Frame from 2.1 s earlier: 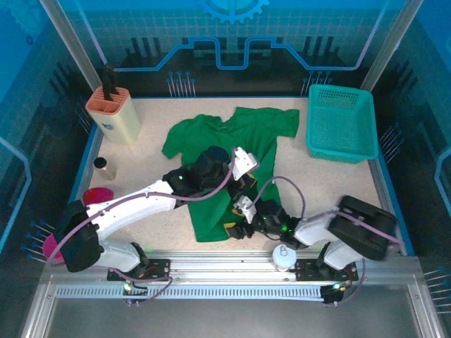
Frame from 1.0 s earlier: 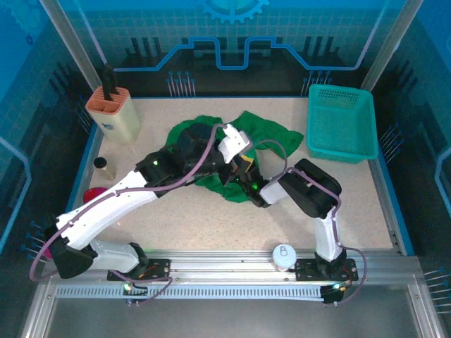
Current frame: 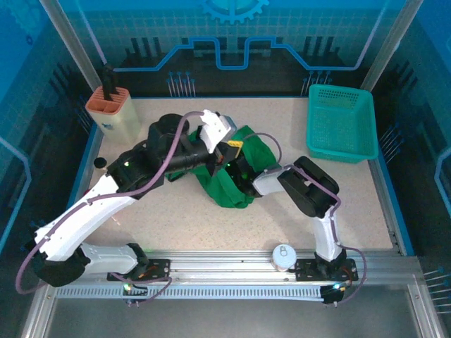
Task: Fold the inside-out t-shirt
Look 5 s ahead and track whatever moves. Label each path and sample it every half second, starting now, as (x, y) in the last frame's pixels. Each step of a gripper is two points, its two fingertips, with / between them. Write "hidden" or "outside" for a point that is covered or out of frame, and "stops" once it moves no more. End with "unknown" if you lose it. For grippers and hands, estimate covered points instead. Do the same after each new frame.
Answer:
green t-shirt: (227, 162) (225, 146) (230, 161) (235, 177) (233, 185) (227, 188) (224, 190) (224, 190) (226, 187) (230, 191) (230, 192)
robot's left gripper: (241, 143)/(242, 144) (188, 111)/(188, 112) (190, 158)/(191, 158) (200, 159)/(209, 159) (207, 159)/(207, 159) (215, 193)/(216, 194) (212, 199)/(217, 201) (234, 207)/(241, 220) (200, 156)/(200, 156) (197, 194)/(206, 197) (222, 212)/(234, 215)
robot's right gripper: (223, 165)/(230, 164) (224, 138)/(225, 138) (230, 135)/(230, 135) (239, 142)/(238, 142) (253, 133)/(253, 133) (255, 192)/(265, 183) (245, 205)/(256, 201) (252, 202)/(260, 202) (264, 173)/(265, 173) (256, 200)/(267, 198) (244, 198)/(255, 196)

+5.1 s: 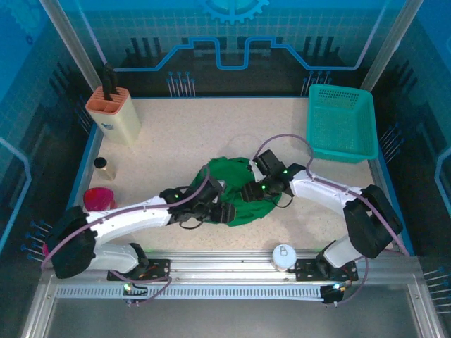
green t-shirt: (230, 192) (230, 192) (230, 192) (230, 192) (230, 192) (230, 192) (230, 192) (230, 191) (229, 147) (231, 152) (227, 153)
robot's left gripper: (219, 213)/(232, 215) (218, 214)/(218, 214) (214, 202)/(214, 202) (216, 205)/(216, 205) (214, 186)/(215, 186) (219, 185)/(219, 185) (223, 187)/(223, 187) (223, 185)/(223, 185) (189, 101)/(189, 101) (159, 105)/(159, 105) (166, 60)/(166, 60)
robot's right gripper: (245, 196)/(256, 194) (250, 195)/(260, 194) (235, 201)/(243, 191) (225, 194)/(236, 183) (255, 174)/(271, 179) (282, 192)/(292, 198) (256, 193)/(272, 198) (261, 189)/(262, 189) (269, 92)/(269, 92) (321, 103)/(322, 103) (255, 74)/(256, 74)

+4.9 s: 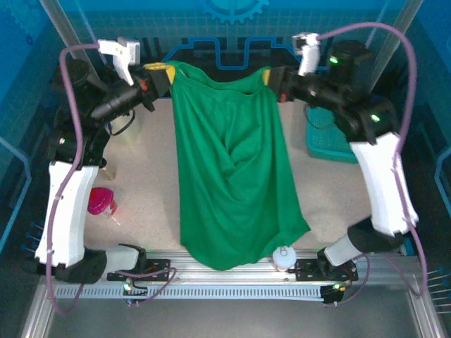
green t-shirt: (234, 169) (199, 91) (214, 122) (221, 134) (217, 112) (231, 139) (219, 140) (223, 146) (227, 151) (228, 154) (229, 157)
robot's left gripper: (171, 67)/(171, 67) (153, 56)/(153, 56) (137, 78)/(138, 78) (159, 54)/(159, 54) (152, 63)/(152, 63) (132, 60)/(132, 60) (157, 43)/(157, 43) (168, 100)/(172, 104) (173, 176)/(178, 178) (207, 183)/(219, 181) (208, 205)/(210, 204)
robot's right gripper: (266, 74)/(266, 74) (253, 74)/(253, 74) (297, 86)/(297, 86) (276, 62)/(277, 62) (289, 64)/(289, 64) (311, 65)/(312, 65) (267, 51)/(267, 51) (278, 86)/(278, 86) (267, 202)/(276, 200) (250, 168)/(262, 170) (250, 205)/(251, 205)

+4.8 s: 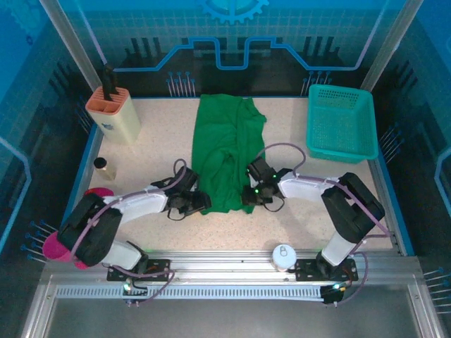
green t-shirt: (228, 154) (230, 163) (227, 173) (226, 173) (224, 175) (224, 184) (223, 191) stops
robot's left gripper: (199, 209)/(209, 205) (196, 212)/(196, 212) (185, 221)/(194, 219) (211, 174)/(223, 176) (218, 169)/(218, 169) (217, 177)/(217, 177) (207, 180)/(207, 180) (206, 171)/(214, 175) (198, 178)/(207, 179) (204, 184)/(209, 183) (203, 187)/(205, 187)
robot's right gripper: (245, 201)/(249, 201) (259, 213)/(260, 213) (256, 205)/(265, 204) (229, 184)/(235, 183) (236, 179)/(236, 179) (247, 185)/(247, 185) (251, 174)/(251, 174) (241, 176)/(248, 172) (222, 194)/(230, 190) (216, 190)/(216, 190) (233, 183)/(241, 185)

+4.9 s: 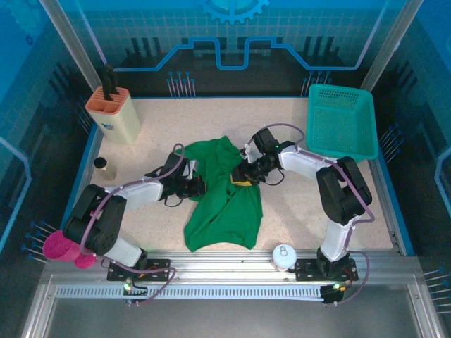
robot's left gripper: (204, 190)/(205, 190) (212, 192)/(217, 193) (209, 203)/(209, 203) (200, 204)/(202, 204) (211, 192)/(218, 194) (224, 199)/(224, 199) (214, 209)/(216, 209) (212, 190)/(222, 197) (220, 180)/(229, 182) (219, 179)/(219, 179) (224, 187)/(234, 187)
robot's right gripper: (231, 182)/(237, 184) (230, 189)/(238, 188) (230, 188)/(230, 188) (237, 181)/(241, 182) (238, 184)/(245, 183) (236, 177)/(237, 177) (230, 178)/(230, 178) (234, 177)/(240, 175) (236, 195)/(243, 191) (238, 185)/(239, 185) (233, 188)/(233, 188)

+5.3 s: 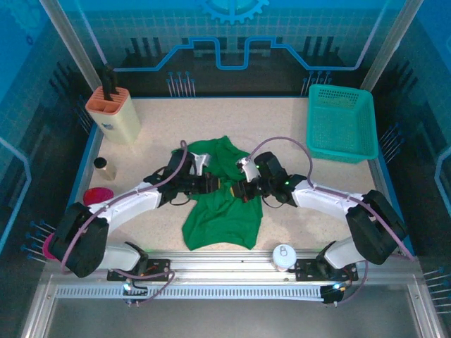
robot's left gripper: (219, 184)/(220, 184) (213, 183)/(221, 185) (217, 188)/(223, 189) (223, 186)/(223, 186) (209, 177)/(217, 177) (198, 184)/(207, 182) (201, 185)/(210, 183) (206, 184)/(216, 182) (211, 183)/(211, 183) (209, 187)/(209, 187) (204, 194)/(210, 194)
robot's right gripper: (232, 190)/(232, 190) (235, 185)/(235, 185) (235, 185)/(236, 185) (245, 183)/(251, 180) (223, 201)/(231, 193) (223, 194)/(234, 189) (236, 189)/(236, 189) (225, 189)/(225, 189) (238, 186)/(239, 185) (218, 208)/(219, 208) (214, 212)/(214, 211)

